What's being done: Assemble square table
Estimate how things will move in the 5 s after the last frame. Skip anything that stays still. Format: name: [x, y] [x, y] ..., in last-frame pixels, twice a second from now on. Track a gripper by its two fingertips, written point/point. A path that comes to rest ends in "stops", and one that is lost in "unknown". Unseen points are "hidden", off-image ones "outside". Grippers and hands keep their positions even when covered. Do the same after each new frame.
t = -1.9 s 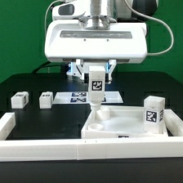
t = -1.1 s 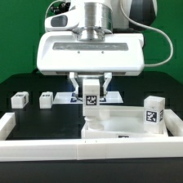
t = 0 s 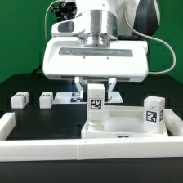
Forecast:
white table leg: [96, 106] [96, 106] [96, 105] [97, 106] [98, 110] stops
gripper: [87, 101]/[102, 102] [87, 98]/[102, 98] [87, 97]/[102, 98] [88, 101]/[103, 102] [89, 106]/[104, 106] [89, 106]/[104, 106] [80, 106]/[113, 107] [77, 97]/[111, 98] [84, 99]/[117, 96] [82, 102]/[116, 98] [82, 102]/[111, 99]

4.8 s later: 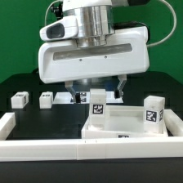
white table leg: [98, 110] [98, 109] [98, 109] [99, 109] [104, 109] [110, 108] stops
white square tabletop: [126, 124] [127, 123] [128, 123] [129, 122] [132, 122] [133, 123] stops
white table leg: [154, 115] [156, 114] [158, 114] [160, 112] [164, 112] [165, 112] stops
gripper: [80, 102]/[114, 98] [89, 101]/[104, 100] [90, 101]/[104, 100] [87, 101]/[101, 101] [99, 102]/[109, 103] [111, 103]/[117, 105] [107, 102]/[120, 105] [98, 102]/[123, 104] [93, 104]/[125, 103] [97, 103]/[131, 101] [103, 104]/[124, 102]

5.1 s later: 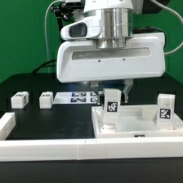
gripper: [104, 103]/[120, 102] [103, 104]/[119, 103] [103, 104]/[117, 104] [104, 104]/[115, 106] [106, 104]/[116, 106] [101, 102]/[129, 105] [98, 104]/[130, 104] [94, 106]/[127, 103] [92, 106]/[122, 103] [101, 105]/[114, 104] [100, 105]/[115, 105]

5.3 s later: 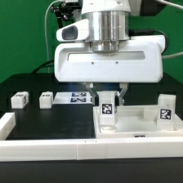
gripper: [100, 105]/[115, 105] [102, 105]/[114, 106] [104, 105]/[112, 107] [99, 104]/[120, 108] [94, 105]/[125, 107] [93, 107]/[127, 106] [93, 107]/[124, 103] [100, 106]/[115, 104] [100, 106]/[115, 105] [101, 105]/[116, 106] [103, 106]/[114, 108]

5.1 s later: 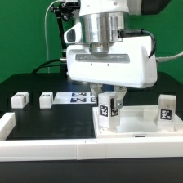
gripper: [103, 106]/[114, 108] [104, 106]/[114, 108] [98, 105]/[127, 108] [95, 107]/[129, 107] [96, 108]/[128, 106] [98, 109]/[124, 106] [104, 108]/[118, 107] [103, 108]/[118, 108] [103, 107]/[117, 109] [103, 107]/[113, 109] [99, 107]/[124, 110]

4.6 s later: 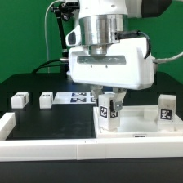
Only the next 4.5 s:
gripper: [103, 107]/[113, 110] [98, 108]/[126, 110] [97, 109]/[131, 108] [97, 109]/[129, 106] [95, 108]/[124, 104] [103, 107]/[116, 105] [102, 107]/[117, 106] [102, 107]/[117, 107] [103, 106]/[114, 109] [105, 106]/[112, 109]

